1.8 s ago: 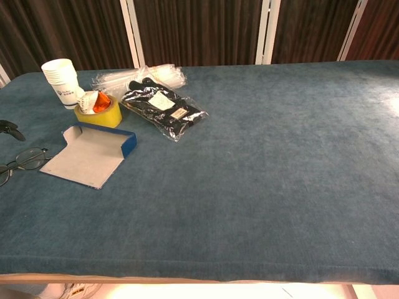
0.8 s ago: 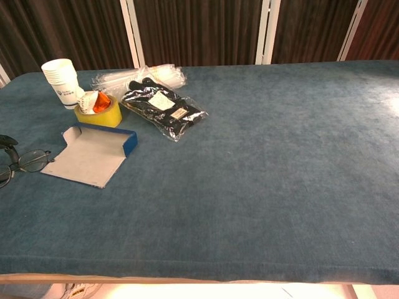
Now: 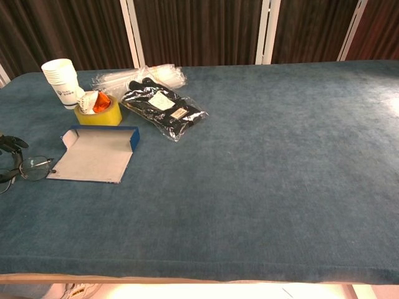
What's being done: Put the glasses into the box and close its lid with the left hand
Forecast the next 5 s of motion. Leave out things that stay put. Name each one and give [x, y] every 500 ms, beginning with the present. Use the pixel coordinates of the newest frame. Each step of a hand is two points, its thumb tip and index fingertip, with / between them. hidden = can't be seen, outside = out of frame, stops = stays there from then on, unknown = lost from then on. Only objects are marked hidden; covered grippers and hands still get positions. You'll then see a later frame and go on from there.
black wire-frame glasses: [21, 173] [22, 167] [52, 146] [94, 140] [99, 142] [97, 140] [98, 140] stops
left robot hand: [17, 172]/[19, 168] [19, 164]/[20, 161] [47, 145]/[50, 142] [90, 138]/[92, 135] [95, 140]/[97, 137] [94, 138]/[96, 134] [94, 137]/[97, 132] [91, 135]/[100, 120] [84, 147]/[97, 126] [60, 190]/[84, 159] [69, 186]/[89, 159]

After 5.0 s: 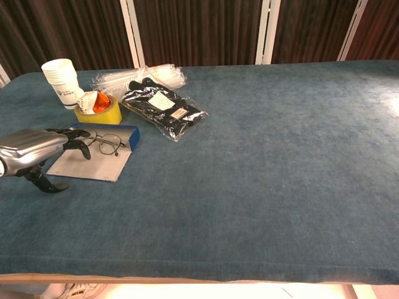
black wire-frame glasses: [100, 142] [100, 142] [100, 142] [99, 142] [102, 141] [102, 135] [102, 133] [111, 143] [117, 147] hidden hidden
blue glasses box: [95, 150] [95, 150] [95, 150] [96, 150] [99, 149] [102, 137] [102, 134] [109, 145] [114, 146] [116, 146] [117, 146]
left robot hand: [69, 186]/[89, 159] [69, 184]/[89, 158] [70, 183]/[87, 160] [74, 180]/[88, 161] [78, 177]/[92, 159] [85, 157]/[92, 146] [89, 148]/[92, 140] [96, 153]/[97, 145] [97, 141]/[99, 134] [101, 135]/[107, 126] [107, 132]/[117, 121]

